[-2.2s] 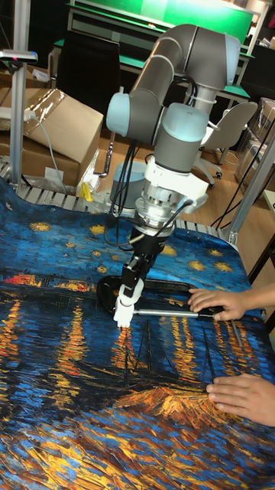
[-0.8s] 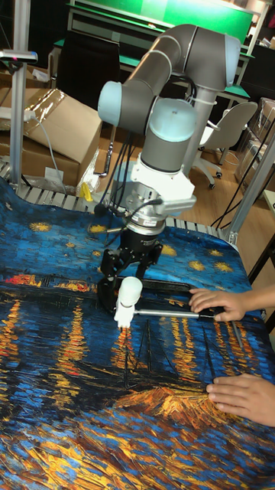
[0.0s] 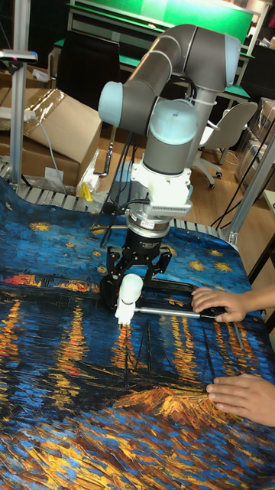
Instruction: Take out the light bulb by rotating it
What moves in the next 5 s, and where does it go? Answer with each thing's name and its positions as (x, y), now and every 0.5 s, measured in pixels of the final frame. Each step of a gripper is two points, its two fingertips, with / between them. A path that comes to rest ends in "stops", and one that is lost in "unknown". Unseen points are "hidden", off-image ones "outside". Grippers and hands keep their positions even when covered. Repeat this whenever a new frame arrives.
white bulb socket: (125, 310) (125, 310) (125, 311) (125, 311) (126, 312) (126, 314) stops
black two-finger gripper: (116, 289)/(146, 286) (120, 287)/(143, 288) (122, 287)/(142, 288) (122, 288)/(141, 288) (122, 290)/(141, 286) (123, 293)/(140, 285) (124, 295)/(139, 284) (125, 296)/(138, 284) (126, 298)/(137, 284) (124, 297)/(136, 282) (121, 295)/(135, 280)

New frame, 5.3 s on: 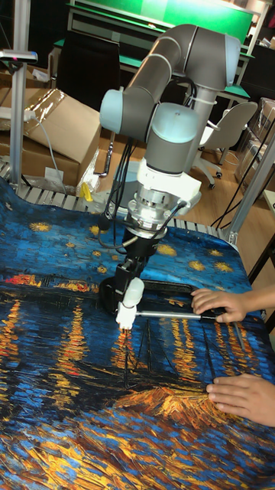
white light bulb: (133, 292) (133, 291) (132, 289) (131, 286) (131, 286) (131, 286) (131, 286) (132, 287) (132, 287) (131, 289) (130, 291)
white bulb socket: (126, 315) (126, 313) (126, 311) (125, 309) (126, 309) (126, 309) (126, 309) (126, 309) (126, 310) (125, 312) (124, 314)
black two-finger gripper: (119, 294)/(134, 279) (118, 292)/(137, 280) (117, 290)/(141, 281) (116, 288)/(145, 282) (118, 287)/(144, 284) (119, 286)/(143, 285) (121, 285)/(141, 286) (122, 287)/(140, 284) (123, 289)/(139, 282) (123, 291)/(137, 281) (121, 293)/(134, 281)

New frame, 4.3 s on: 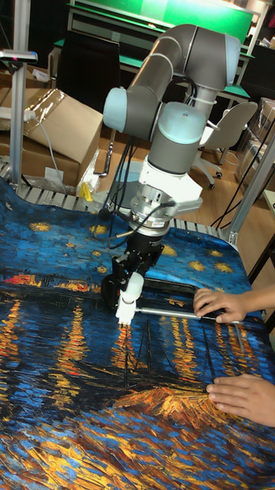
black two-finger gripper: (123, 290)/(138, 281) (122, 293)/(135, 281) (118, 294)/(132, 280) (113, 295)/(131, 279) (110, 293)/(133, 278) (112, 285)/(142, 278) (115, 283)/(146, 280) (117, 282)/(149, 284) (119, 282)/(146, 284) (120, 282)/(143, 284) (121, 283)/(141, 284)

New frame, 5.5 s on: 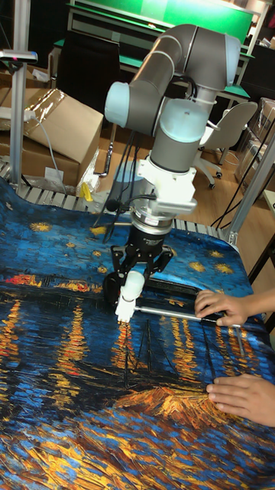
black two-finger gripper: (122, 285)/(141, 284) (122, 287)/(139, 282) (122, 289)/(137, 281) (122, 291)/(135, 279) (119, 295)/(134, 278) (118, 292)/(138, 279) (117, 290)/(143, 281) (117, 287)/(146, 283) (119, 286)/(144, 285) (122, 285)/(143, 286) (123, 286)/(143, 285)

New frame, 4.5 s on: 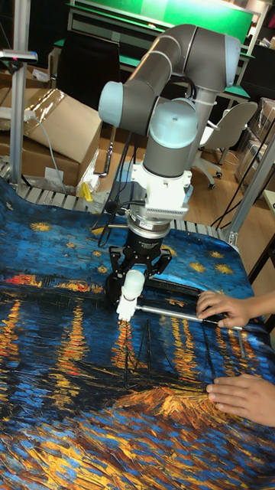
white light bulb: (133, 285) (133, 286) (134, 287) (135, 288) (134, 290) (134, 292) (134, 291) (134, 290) (133, 289) (132, 286) (131, 284)
white bulb socket: (127, 307) (127, 308) (127, 309) (127, 310) (127, 312) (127, 315) (128, 314) (128, 313) (127, 311) (126, 309) (125, 306)
black two-finger gripper: (122, 285)/(143, 286) (123, 286)/(143, 285) (124, 288)/(142, 284) (125, 290)/(142, 283) (125, 292)/(139, 282) (126, 295)/(137, 281) (116, 293)/(133, 279) (106, 291)/(129, 276) (108, 289)/(132, 278) (113, 286)/(137, 282) (118, 284)/(143, 285)

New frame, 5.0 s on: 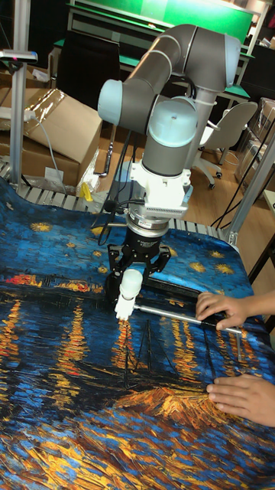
black two-finger gripper: (118, 284)/(143, 285) (119, 285)/(142, 285) (121, 285)/(142, 285) (122, 286)/(141, 285) (122, 288)/(138, 283) (122, 290)/(135, 281) (119, 293)/(132, 279) (113, 295)/(128, 279) (108, 291)/(132, 278) (109, 288)/(135, 280) (114, 287)/(138, 283)

